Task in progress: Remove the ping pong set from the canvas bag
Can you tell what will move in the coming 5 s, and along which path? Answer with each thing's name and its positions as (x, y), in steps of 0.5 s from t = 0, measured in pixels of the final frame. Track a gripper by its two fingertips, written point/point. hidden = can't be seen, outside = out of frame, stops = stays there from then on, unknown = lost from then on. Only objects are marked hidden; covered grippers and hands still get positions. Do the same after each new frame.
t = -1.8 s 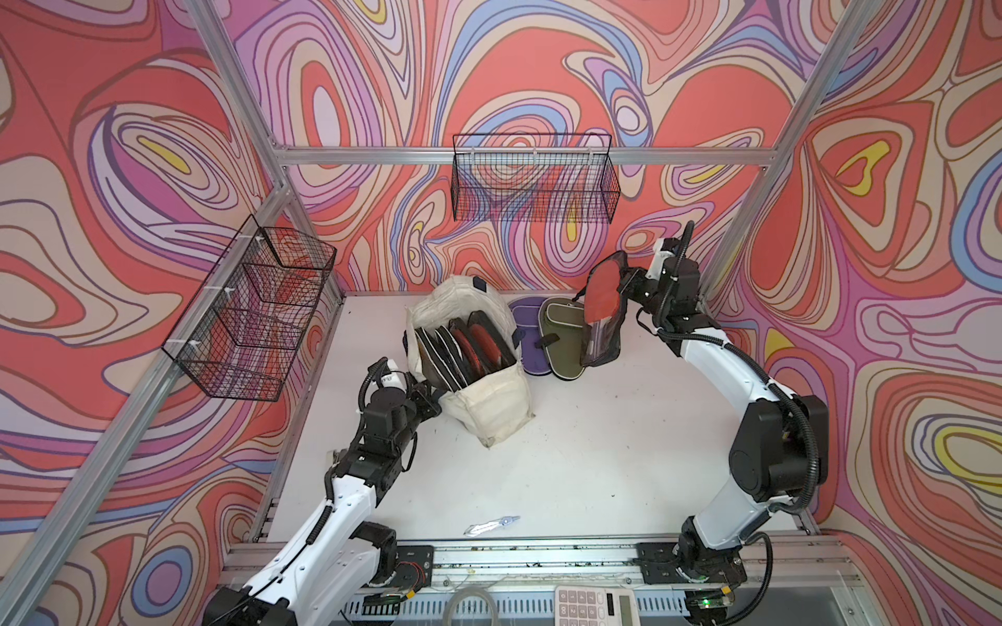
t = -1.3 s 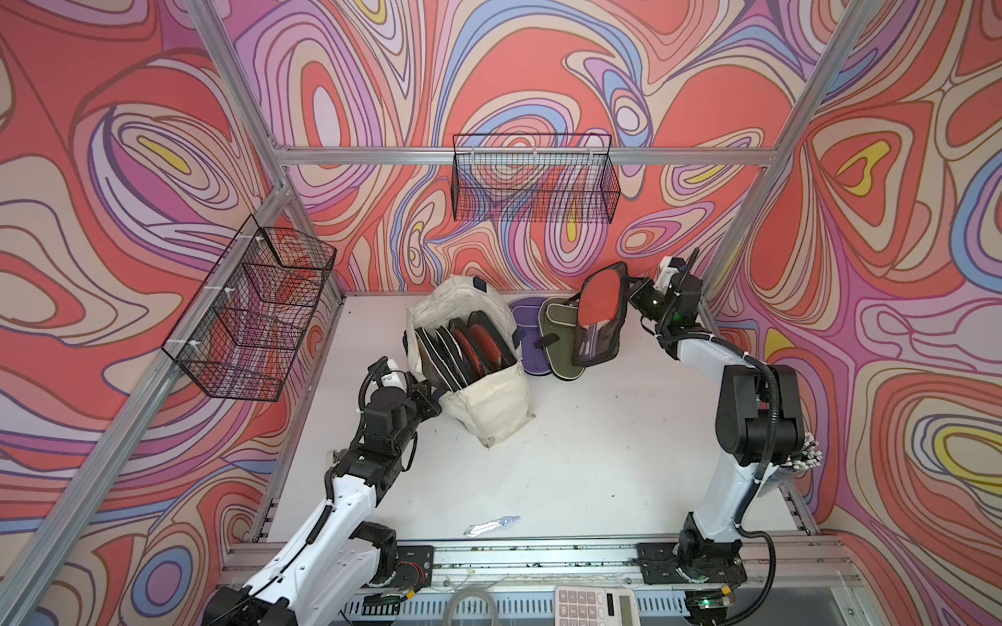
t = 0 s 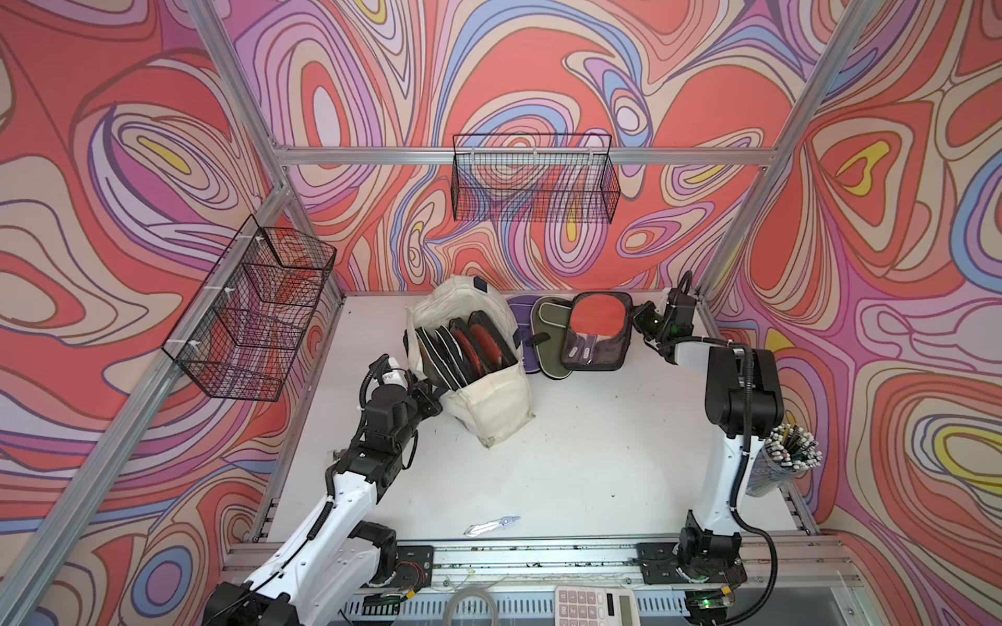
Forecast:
robot's right gripper: (627, 308)/(627, 308) (626, 317)/(626, 317) (618, 319)/(625, 327) (617, 314)/(631, 330) (625, 288)/(644, 307) (606, 268)/(629, 280) (524, 272)/(555, 270) (447, 336)/(476, 322) (430, 356)/(450, 344) (425, 365)/(443, 354) (426, 361)/(441, 351)

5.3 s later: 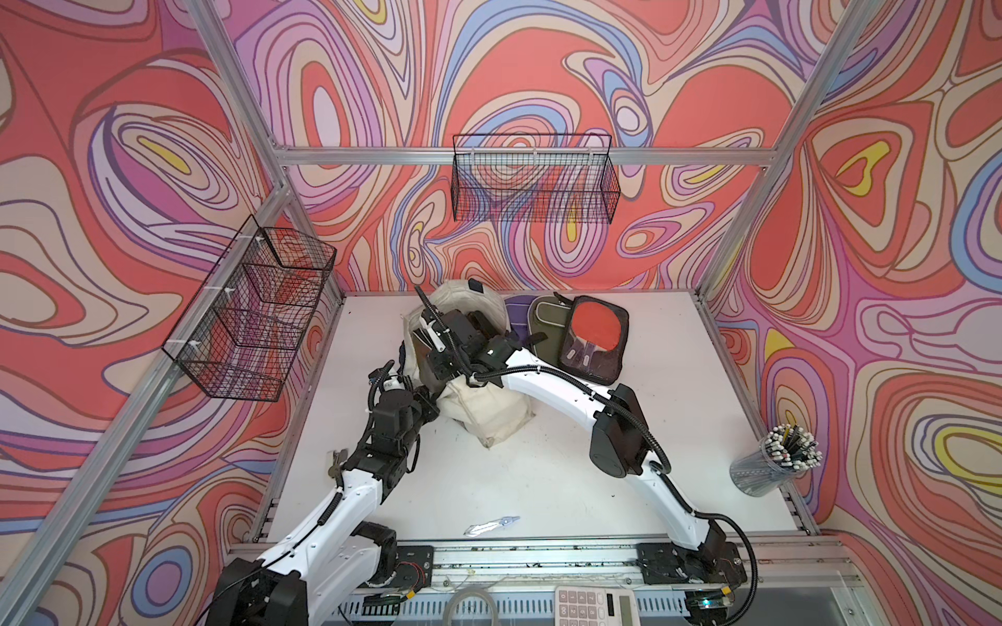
clear Deerway ping pong set: (440, 360) (440, 360) (440, 358) (443, 348) (449, 333) (459, 311) (487, 294) (546, 296) (620, 308) stops
robot's right gripper: (434, 354)/(434, 354) (436, 352)/(436, 352) (437, 349)/(437, 349) (435, 334)/(436, 334) (438, 308)/(439, 308) (446, 285)/(446, 285) (481, 256)/(481, 256) (537, 265)/(537, 264) (616, 275)/(616, 275) (639, 275)/(639, 276) (631, 274)/(631, 275)

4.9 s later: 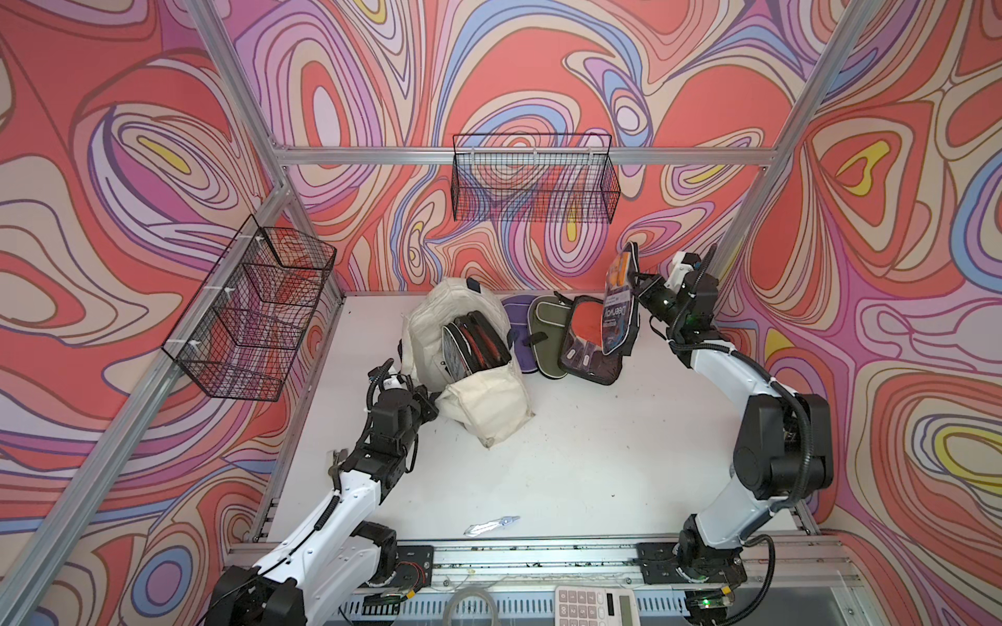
clear Deerway ping pong set: (620, 302) (611, 304) (609, 297) (605, 314) (608, 323) (612, 326) (612, 330) (618, 332) (622, 336) stops
robot's right gripper: (632, 274)/(632, 274) (623, 279)/(623, 279) (627, 272)/(627, 273) (626, 297)/(626, 297) (636, 305)/(636, 306) (640, 314)/(640, 314) (643, 322)/(643, 322) (648, 329)/(648, 329) (651, 335)/(651, 335) (649, 338)/(656, 345) (647, 321)/(665, 340)

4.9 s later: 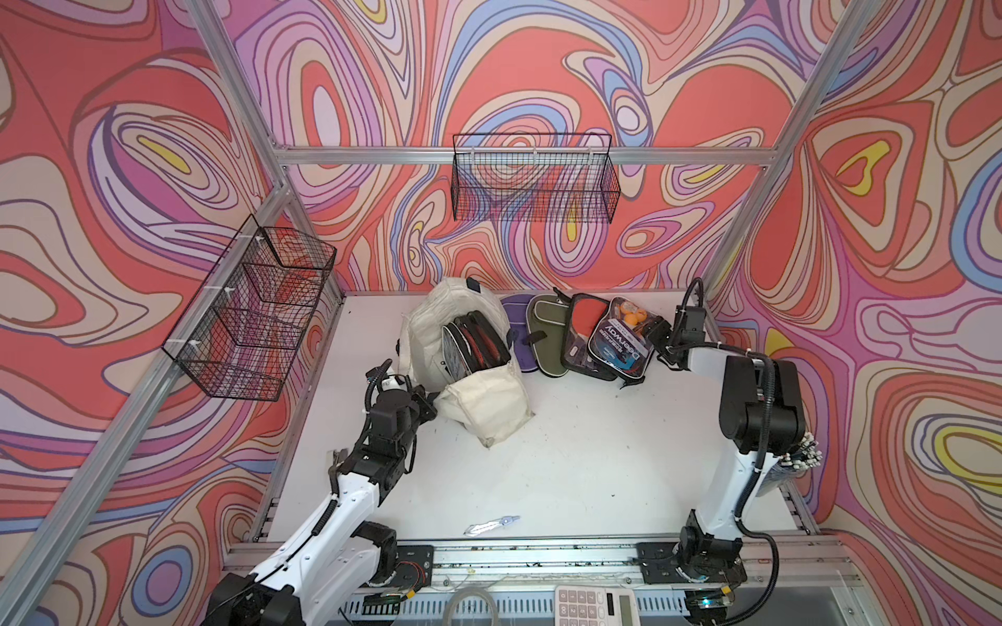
robot's right gripper: (645, 327)/(663, 345) (651, 299)/(669, 319) (571, 270)/(594, 277) (459, 316)/(482, 308) (451, 346)/(471, 337) (454, 356)/(471, 348) (459, 356)/(463, 353) (452, 352)/(463, 347) (433, 350)/(451, 341) (448, 325)/(473, 317) (447, 340)/(470, 331)

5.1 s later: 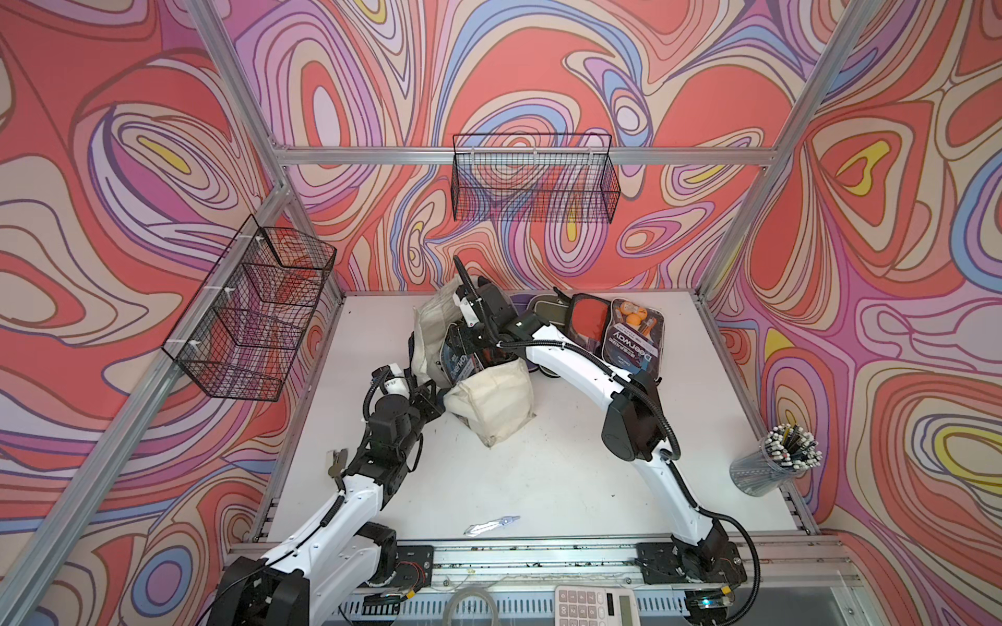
clear Deerway ping pong set: (463, 362) (463, 362) (462, 362) (464, 349) (476, 324) (511, 307) (563, 331) (582, 378) (572, 417) (559, 429) (553, 429)
robot's left gripper: (433, 383)/(433, 382) (432, 382)/(433, 382) (432, 383)/(433, 383) (431, 384)/(431, 384) (429, 385)/(430, 384) (425, 382)/(426, 382) (412, 382)/(413, 381) (398, 380)/(399, 380) stops
robot's right gripper: (447, 341)/(470, 333) (459, 342)/(461, 342) (456, 343)/(461, 342) (453, 325)/(458, 323) (458, 296)/(464, 294) (506, 259)/(513, 257) (575, 283)/(582, 282) (598, 334)/(605, 335) (582, 377)/(587, 379) (571, 394)/(576, 396) (565, 388)/(569, 390)

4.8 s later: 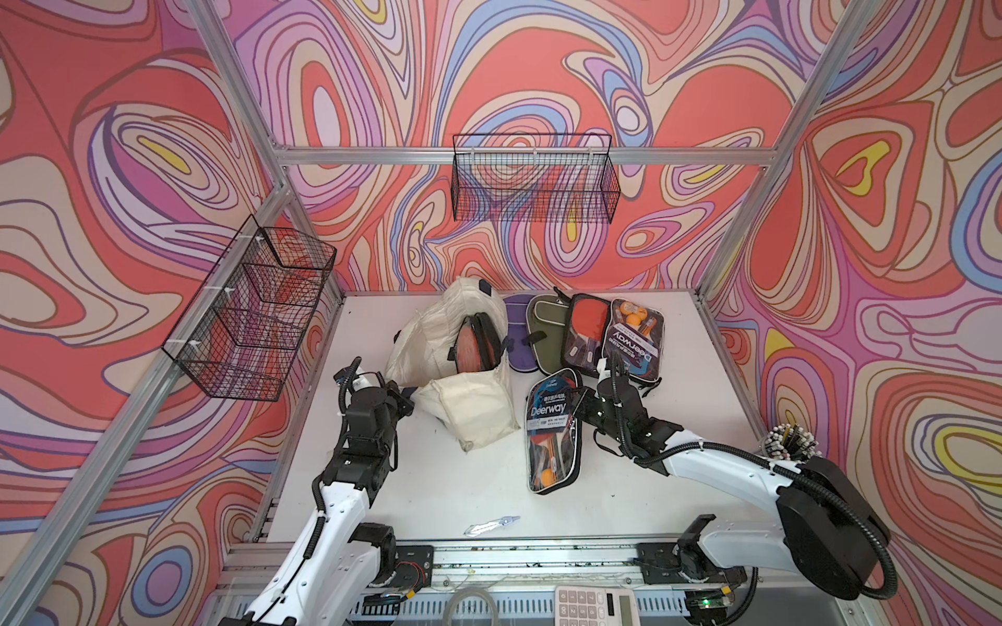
robot's left gripper: (392, 383)/(393, 383) (392, 383)/(393, 383) (390, 383)/(390, 382) (390, 382)/(390, 382) (390, 382)/(390, 382) (390, 382)/(391, 382) (391, 382)/(392, 381) (405, 371)/(406, 371) (416, 369)/(417, 368) (409, 379)/(433, 361) (414, 384)/(439, 363)
robot's right gripper: (567, 391)/(572, 394) (564, 388)/(568, 390) (564, 389)/(568, 391) (566, 391)/(572, 395) (571, 410)/(589, 418) (561, 402)/(585, 412) (557, 398)/(582, 406) (541, 332)/(568, 335) (452, 324)/(478, 317) (453, 370)/(478, 359) (453, 363)/(478, 353)

